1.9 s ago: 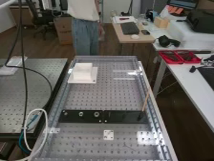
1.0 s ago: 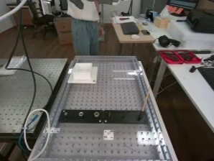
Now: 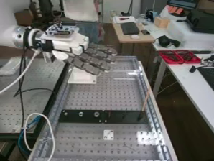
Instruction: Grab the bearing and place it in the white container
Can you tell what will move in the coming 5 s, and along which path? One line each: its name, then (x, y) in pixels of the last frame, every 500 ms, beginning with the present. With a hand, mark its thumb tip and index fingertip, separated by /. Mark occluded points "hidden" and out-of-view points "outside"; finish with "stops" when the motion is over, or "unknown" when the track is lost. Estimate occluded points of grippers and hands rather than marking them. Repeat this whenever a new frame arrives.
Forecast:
five-fingered robot hand: (97, 52)/(116, 54) (94, 69)/(114, 69) (92, 87)/(112, 84) (91, 99)/(112, 93) (93, 102)/(115, 93) (95, 106)/(117, 93) (97, 107)/(119, 92) (98, 107)/(120, 92) (98, 108)/(120, 92) (98, 108)/(120, 93) (99, 109)/(121, 94)
human hand, black glove on the left: outside outside outside (99, 15)/(102, 16) (99, 18)/(102, 17) (100, 20)/(103, 18) (100, 22)/(104, 19) (100, 22)/(104, 19) (100, 22)/(105, 19) stops

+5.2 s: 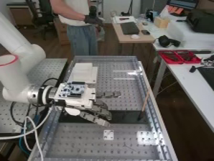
five-fingered robot hand: (99, 110)/(121, 95) (97, 112)/(120, 98) (97, 113)/(120, 98) (97, 113)/(120, 99) (97, 114)/(120, 100) stops

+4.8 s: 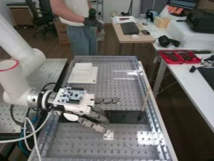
five-fingered robot hand: (97, 114)/(120, 101) (97, 114)/(120, 100) (97, 114)/(121, 100) (97, 113)/(121, 99) (99, 107)/(122, 89) (96, 88)/(118, 71) (92, 71)/(113, 54) (90, 59)/(111, 43) (88, 52)/(107, 37) (87, 58)/(106, 45) (86, 62)/(104, 49)
human hand, black glove on the left: (100, 26)/(104, 24) (100, 26)/(104, 24) (100, 26)/(104, 23) (101, 24)/(105, 22) (101, 20)/(106, 16) (98, 12)/(103, 9) (95, 5)/(100, 2) (92, 4)/(96, 1) (90, 4)/(95, 2) (91, 8)/(95, 7) (90, 10)/(95, 10)
human hand, bare on the right: (97, 30)/(99, 32) (97, 30)/(99, 32) (97, 30)/(99, 32) (97, 30)/(99, 32) (97, 29)/(99, 32) (96, 31)/(98, 33) (95, 31)/(97, 34) (94, 30)/(97, 33) (94, 31)/(96, 34) (94, 32)/(96, 35) (94, 32)/(96, 36)

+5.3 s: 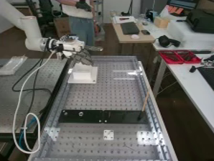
five-fingered robot hand: (84, 62)/(103, 49) (83, 62)/(101, 50) (81, 62)/(100, 51) (83, 54)/(102, 44) (89, 41)/(108, 32) (94, 35)/(113, 26) (100, 32)/(118, 25) (101, 31)/(121, 23) (102, 29)/(123, 21) (103, 25)/(123, 17) (103, 25)/(123, 16)
human hand, bare on the right: (95, 32)/(96, 36) (95, 32)/(96, 36) (95, 32)/(97, 36) (103, 31)/(106, 34) (117, 29)/(123, 30) (122, 28)/(129, 28) (122, 27)/(129, 28) (119, 24)/(125, 26) (115, 21)/(120, 22) outside outside

